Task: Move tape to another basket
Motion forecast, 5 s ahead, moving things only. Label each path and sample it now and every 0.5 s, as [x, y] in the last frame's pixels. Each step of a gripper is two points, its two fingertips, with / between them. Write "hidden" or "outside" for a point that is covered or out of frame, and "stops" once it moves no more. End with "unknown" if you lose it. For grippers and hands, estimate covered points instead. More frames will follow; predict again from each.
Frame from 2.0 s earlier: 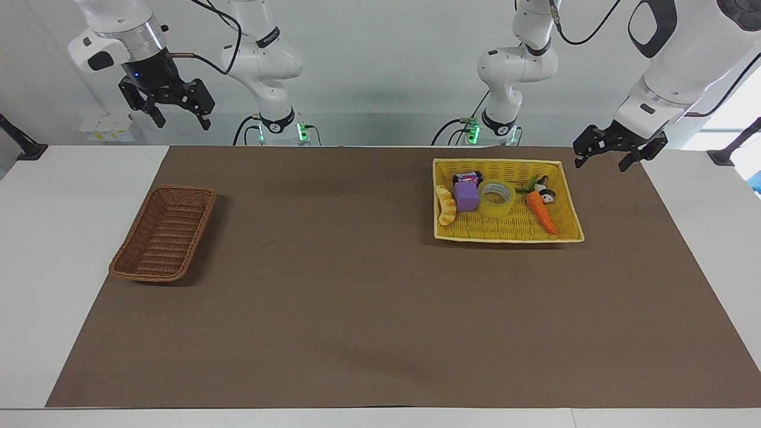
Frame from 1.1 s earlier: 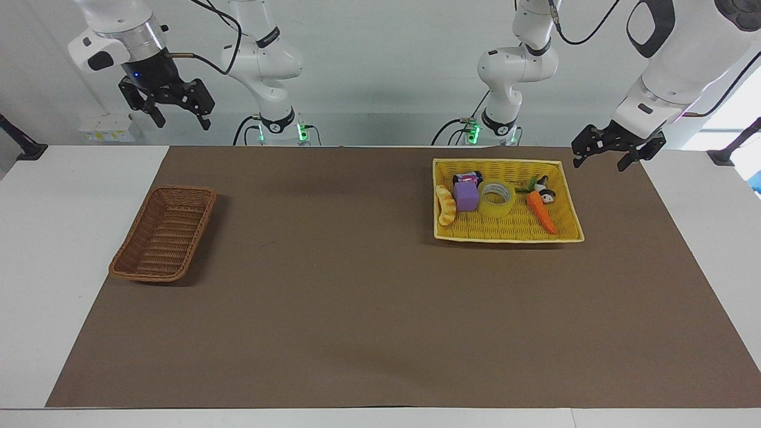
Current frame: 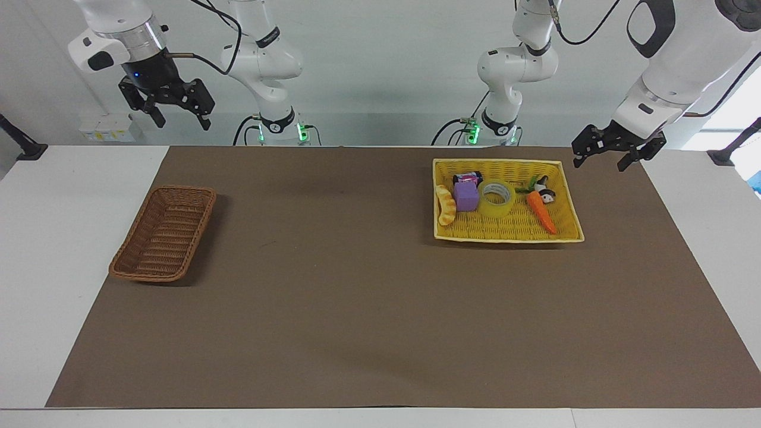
right gripper: [577, 166]/[621, 170] [577, 166]/[621, 170] [577, 166]/[621, 170] [577, 166]/[621, 170] [577, 166]/[621, 170] [577, 166]/[621, 170] [577, 166]/[621, 170] [577, 166]/[621, 170] [576, 166]/[620, 170] [572, 168]/[616, 172] [557, 178]/[598, 181]

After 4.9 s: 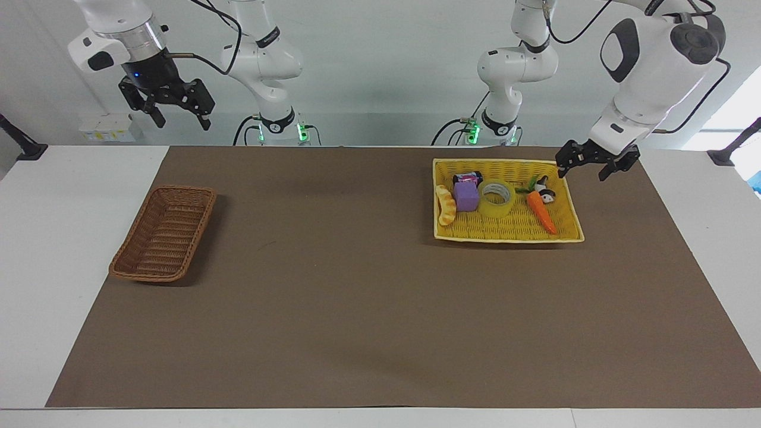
yellow tape roll: [496, 199] [496, 199] [496, 199] [494, 199] [502, 199] [502, 199] [460, 190] [395, 172] [364, 157] [353, 147] [351, 146]
left gripper: [160, 126]/[207, 128] [160, 126]/[207, 128] [160, 126]/[207, 128] [160, 126]/[207, 128] [160, 126]/[207, 128] [160, 126]/[207, 128] [160, 126]/[207, 128] [160, 126]/[207, 128] [161, 126]/[207, 129] [217, 159]/[262, 154] [277, 162]/[314, 147]
right gripper: [560, 176]/[602, 180] [534, 189]/[570, 193] [512, 196]/[542, 199] [500, 197]/[516, 199] [508, 194]/[513, 199] [510, 194]/[514, 199] [468, 185]/[472, 189] [404, 166]/[407, 171] [373, 151]/[376, 156] [362, 143]/[365, 148] [360, 143]/[363, 147]

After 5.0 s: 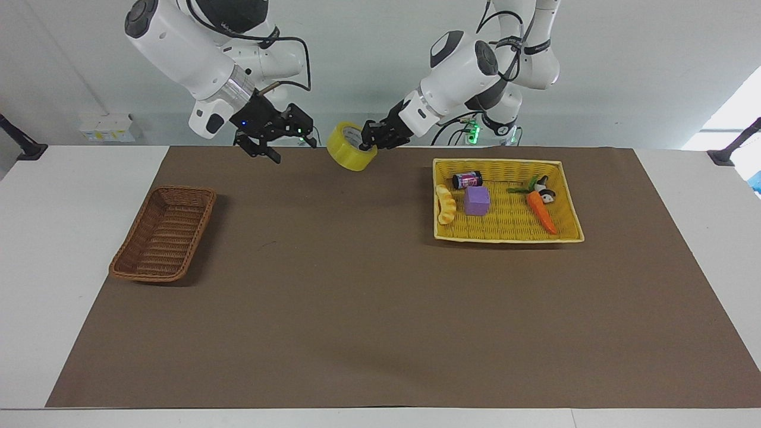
yellow tape roll: [351, 146] [346, 142] [337, 140] [331, 143] [322, 146] [296, 150] [245, 166] [187, 195] [168, 216] [168, 223] [170, 227]
left gripper: [278, 162]/[315, 146] [302, 153]/[333, 133] [312, 152]/[341, 132] [319, 146]/[332, 135] [316, 143]/[321, 137] [293, 144]/[297, 139] [243, 158]/[247, 154] [184, 188]/[189, 185] [164, 210]/[169, 207] [163, 217]/[167, 213] [161, 221]/[167, 217]
right gripper: [360, 143]/[363, 147] [356, 139]/[358, 144] [345, 133]/[348, 138] [338, 132]/[348, 140] [342, 133]/[364, 145] [379, 144]/[405, 152] [436, 165]/[467, 168] [510, 183]/[549, 185] [560, 176]/[604, 182] [572, 168]/[618, 173] [572, 169]/[618, 173]

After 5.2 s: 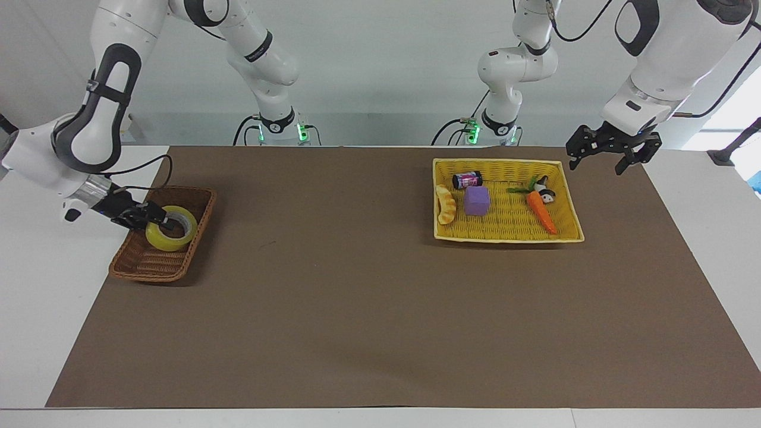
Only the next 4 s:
left gripper: [160, 222]/[167, 218] [129, 229]/[159, 220] [128, 215]/[170, 211] [174, 187]/[216, 192] [204, 160]/[245, 167] [182, 117]/[226, 124] [174, 122]/[218, 126] [171, 124]/[217, 129] [167, 126]/[214, 131]

